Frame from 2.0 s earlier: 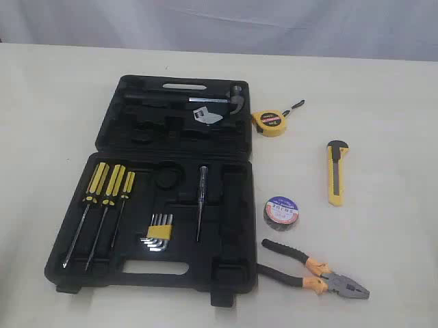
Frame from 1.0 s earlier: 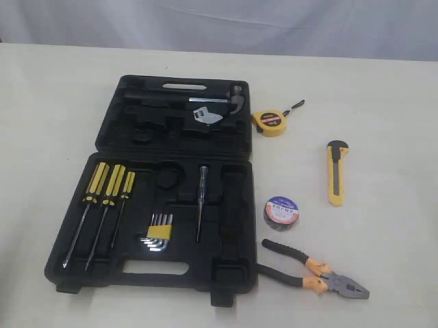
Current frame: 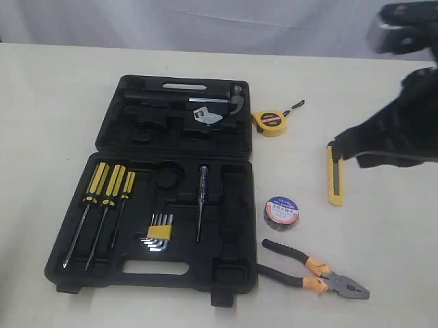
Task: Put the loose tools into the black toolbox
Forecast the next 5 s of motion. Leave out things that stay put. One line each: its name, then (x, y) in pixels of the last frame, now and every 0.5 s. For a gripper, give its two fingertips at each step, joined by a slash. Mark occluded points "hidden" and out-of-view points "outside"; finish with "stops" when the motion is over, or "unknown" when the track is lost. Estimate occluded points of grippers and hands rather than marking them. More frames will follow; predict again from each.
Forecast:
roll of electrical tape: (281, 213) (281, 213) (281, 213) (281, 213) (281, 213) (275, 193) (268, 173) (229, 153) (167, 161) (166, 169) (165, 172)
robot's right gripper: (358, 159)/(358, 159) (291, 194)/(297, 192) (269, 198)/(310, 182) (269, 213)/(308, 197) (260, 215)/(304, 198) (262, 223)/(302, 208) (268, 213)/(300, 201) (194, 152)/(229, 139) (145, 172)/(177, 157) (147, 181)/(177, 165) (142, 185)/(183, 164)

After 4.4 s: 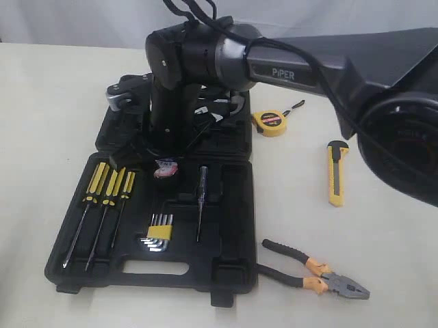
robot's right gripper: (145, 177)/(176, 162) (143, 184)/(182, 165) (138, 176)/(181, 155) (162, 163)/(162, 163) (166, 174)/(166, 174) (162, 163)/(162, 163) (163, 174)/(163, 174) (167, 123)/(167, 123) (282, 98)/(282, 98) (343, 144)/(343, 144) (323, 155)/(354, 152)

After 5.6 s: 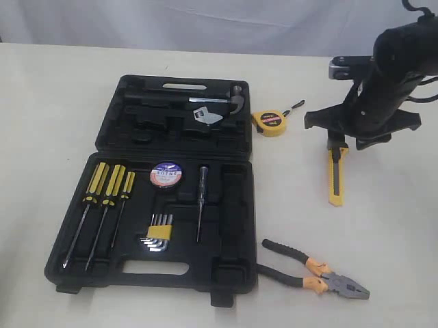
yellow utility knife: (336, 173) (336, 173) (336, 173) (310, 179) (247, 195) (214, 207) (234, 204) (233, 207) stops
clear tester screwdriver: (201, 201) (201, 201) (201, 201) (201, 201) (201, 201) (201, 201) (201, 201) (197, 200) (179, 197) stops
robot's right gripper: (329, 146)/(358, 146) (323, 158)/(351, 159) (325, 168)/(353, 169) (328, 177)/(346, 178) (204, 204)/(226, 201) (202, 200)/(223, 199) (222, 197)/(243, 197) (223, 205)/(243, 204) (205, 206)/(245, 205) (202, 181)/(245, 179) (233, 166)/(233, 166)

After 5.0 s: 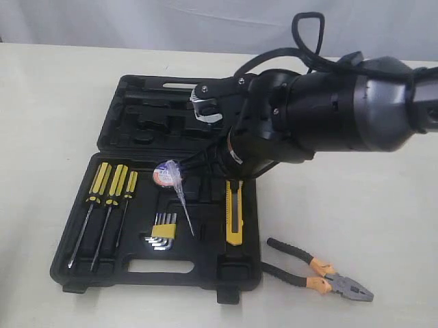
robot's right gripper: (233, 166)/(233, 166) (236, 185)/(236, 185) (242, 180)/(242, 180) (240, 216)/(240, 216) (237, 209)/(237, 209) (237, 215)/(237, 215) (236, 205)/(236, 205) (238, 217)/(238, 217) (189, 187)/(210, 179) (185, 216)/(210, 203) (178, 212)/(202, 200)

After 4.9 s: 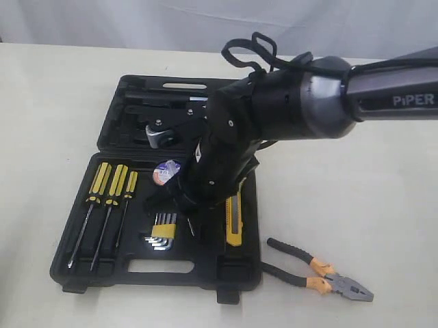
clear tester screwdriver: (181, 195) (183, 195) (182, 180) (191, 188) (199, 196) (205, 200) stops
robot's right gripper: (178, 212)/(203, 200) (184, 210)/(192, 206) (185, 194)/(188, 193) (200, 211)/(204, 211) (204, 209)/(207, 209) (200, 212)/(204, 212) (182, 211)/(222, 213) (195, 174)/(214, 173) (285, 131)/(285, 131) (283, 93)/(283, 93) (257, 111)/(290, 102)

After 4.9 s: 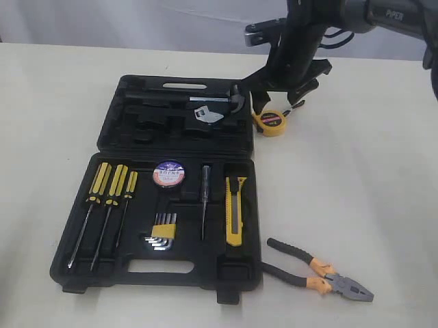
yellow tape measure: (271, 123) (271, 123) (273, 123) (276, 109) (250, 104) (232, 124) (230, 131) (230, 133) (229, 133) stops
robot's right gripper: (257, 112)/(290, 103) (256, 121)/(288, 111) (256, 132)/(286, 123) (256, 123)/(286, 115) (236, 105)/(273, 99) (205, 131)/(242, 126) (213, 136)/(248, 131) (214, 136)/(252, 130) (228, 107)/(237, 105) (229, 124)/(229, 124) (230, 124)/(230, 124)

